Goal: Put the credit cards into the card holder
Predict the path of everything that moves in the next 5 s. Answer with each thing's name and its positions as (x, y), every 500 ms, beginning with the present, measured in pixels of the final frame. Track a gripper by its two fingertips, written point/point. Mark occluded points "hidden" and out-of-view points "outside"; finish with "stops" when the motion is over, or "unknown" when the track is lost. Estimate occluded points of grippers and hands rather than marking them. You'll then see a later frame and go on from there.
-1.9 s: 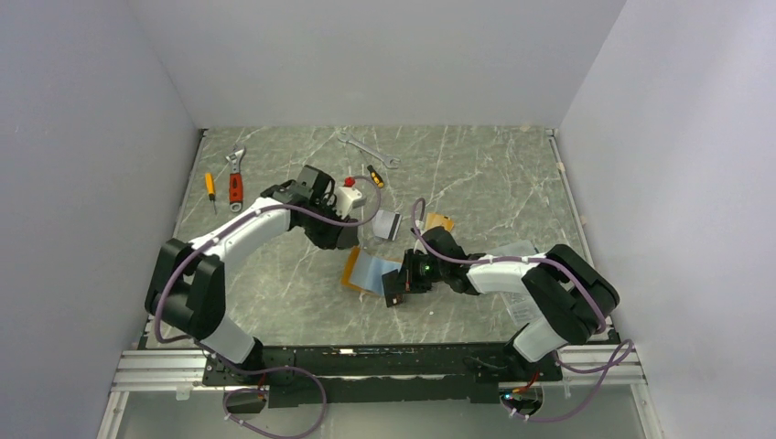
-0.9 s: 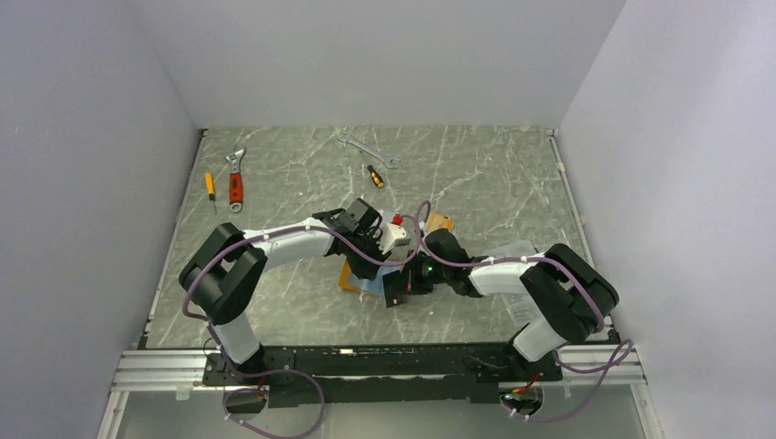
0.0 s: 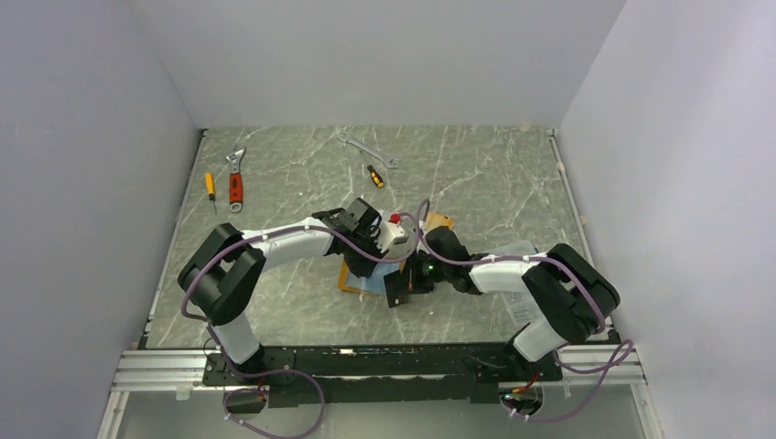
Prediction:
black credit card: (396, 287) (393, 285) (385, 273) (377, 278) (377, 280) (378, 280) (378, 280) (378, 280) (378, 277) (378, 272) (378, 266)
robot's left gripper: (370, 275)/(370, 275) (363, 269)/(364, 271) (347, 248)/(349, 250) (341, 259)/(344, 260) (348, 263)/(351, 264) (332, 256)/(337, 257) (330, 270)/(348, 271) (347, 270)/(358, 271) (352, 271)/(354, 271) (353, 271)/(356, 271) (347, 274)/(353, 274)
robot's right gripper: (392, 291)/(392, 291) (389, 287)/(389, 287) (379, 276)/(380, 276) (371, 282)/(371, 282) (372, 281)/(372, 281) (374, 282)/(374, 282) (374, 282)/(374, 282) (374, 282)/(374, 282) (376, 275)/(376, 275) (367, 262)/(367, 262) (373, 266)/(373, 266)

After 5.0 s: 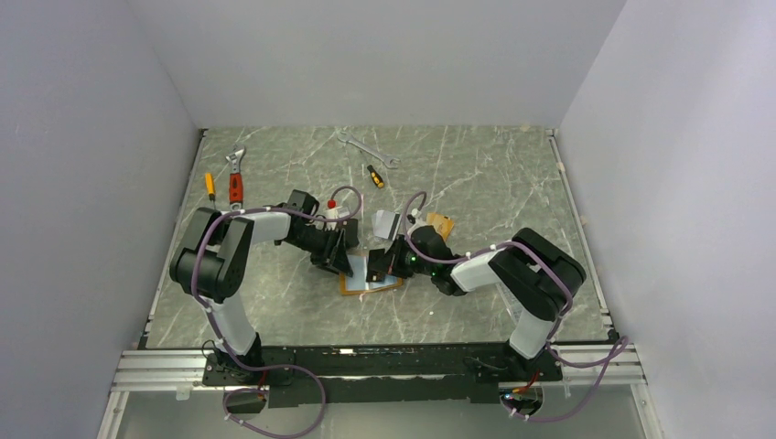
black credit card: (378, 266) (374, 270) (374, 271) (374, 272) (375, 273) (371, 269) (369, 269) (370, 273) (368, 272) (364, 274) (361, 274)
robot's right gripper: (373, 266)/(373, 266) (367, 273)/(368, 273) (363, 271)/(374, 274) (375, 274)/(378, 275) (375, 273)/(376, 273) (372, 271)/(372, 271) (369, 271)/(369, 271) (370, 276)/(370, 276) (365, 275)/(366, 276) (355, 278)/(370, 278) (349, 282)/(370, 279)

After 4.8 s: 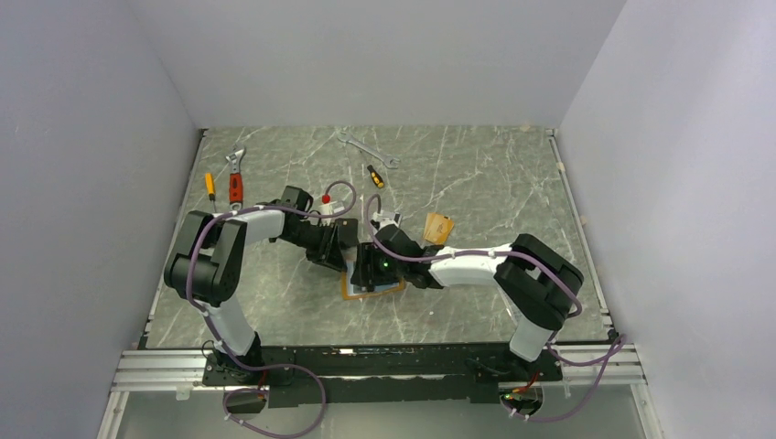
robot's left gripper: (344, 269)/(347, 269) (346, 269)/(346, 269) (347, 270)/(347, 270) (348, 270)/(348, 270) (347, 270)/(347, 270) (337, 267)/(345, 271) (308, 219)/(328, 238) (304, 191)/(324, 209) (331, 186)/(349, 201) (362, 202)/(378, 214) (366, 211)/(381, 225)
robot's right gripper: (352, 281)/(371, 279) (350, 283)/(371, 279) (367, 280)/(381, 280) (361, 278)/(373, 277) (355, 280)/(368, 279) (377, 273)/(390, 273) (387, 235)/(401, 237) (384, 228)/(412, 231) (391, 224)/(416, 231) (386, 218)/(405, 225) (392, 215)/(402, 223)

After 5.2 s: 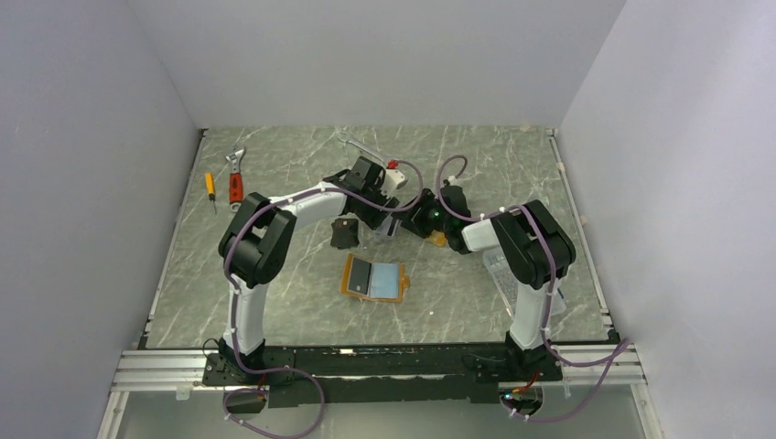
robot's left gripper: (367, 209)/(381, 224) (375, 212)/(388, 227) (372, 215)/(385, 229) (367, 210)/(380, 226) (365, 209)/(377, 227) (369, 209)/(380, 226) (373, 209)/(384, 226) (381, 215)/(391, 230) (377, 222)/(387, 234) (366, 217)/(378, 225) (367, 217)/(382, 227)
robot's right gripper: (393, 215)/(401, 224) (392, 215)/(399, 224) (393, 219)/(398, 225) (393, 220)/(400, 227) (395, 222)/(401, 230) (394, 224)/(400, 231) (393, 226)/(399, 233) (394, 227)/(399, 233) (394, 230)/(395, 232) (399, 230)/(399, 231) (391, 225)/(391, 225)

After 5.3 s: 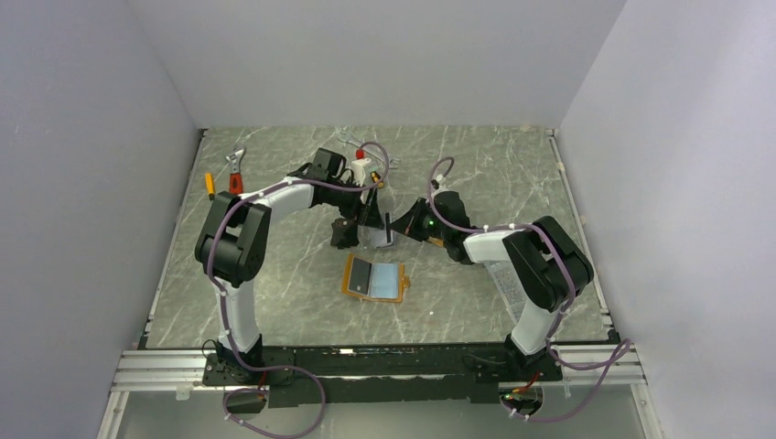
robot's left gripper: (370, 219)/(384, 226) (373, 228)/(386, 231) (378, 229)/(380, 229) (380, 223)/(381, 223) (378, 229)/(381, 230) (381, 230)/(384, 232) (381, 228)/(384, 230) (380, 227)/(382, 229) (376, 230)/(378, 231) (362, 208)/(368, 209) (374, 222)/(379, 222)
robot's right gripper: (391, 225)/(391, 225) (393, 221)/(393, 221) (393, 227)/(395, 229) (396, 228)/(403, 233) (397, 227)/(404, 233) (396, 227)/(401, 233) (394, 230)/(398, 235) (390, 223)/(395, 229) (383, 225)/(384, 225) (389, 213)/(389, 213) (386, 208)/(387, 209)

